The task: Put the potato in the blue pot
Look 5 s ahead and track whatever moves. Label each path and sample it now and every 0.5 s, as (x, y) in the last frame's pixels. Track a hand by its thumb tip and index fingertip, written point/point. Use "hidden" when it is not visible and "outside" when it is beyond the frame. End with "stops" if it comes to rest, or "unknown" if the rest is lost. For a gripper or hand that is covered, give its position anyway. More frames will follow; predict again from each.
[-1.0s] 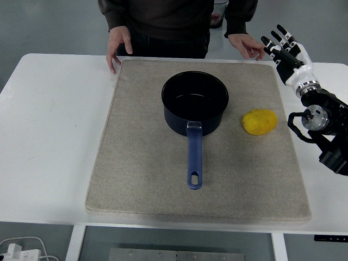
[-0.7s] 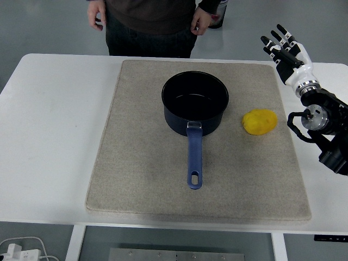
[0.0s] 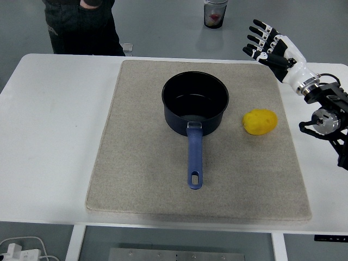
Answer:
yellow potato: (259, 122) (259, 122) (259, 122) (259, 122) (261, 123) (266, 123) (267, 106) (264, 87) (247, 74) (222, 74) (196, 77)
black and white robot hand: (258, 60)/(243, 49) (254, 97)/(246, 57) (256, 115)/(245, 77) (256, 132)/(242, 96) (258, 135)/(245, 102) (261, 134)/(250, 112) (261, 118)/(252, 96) (257, 99)/(249, 76) (241, 85)/(232, 63) (216, 85)/(206, 63) (190, 89)/(180, 66)

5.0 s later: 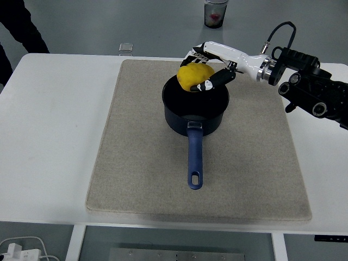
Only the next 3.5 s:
yellow potato: (196, 77) (192, 84) (187, 86) (187, 90) (189, 97) (189, 101) stops
black and white robot hand: (190, 89)/(180, 66) (186, 96)/(176, 73) (181, 97)/(172, 75) (182, 93)/(173, 57) (188, 81)/(181, 40) (211, 58)/(215, 19) (243, 45)/(252, 23) (266, 40)/(253, 33)

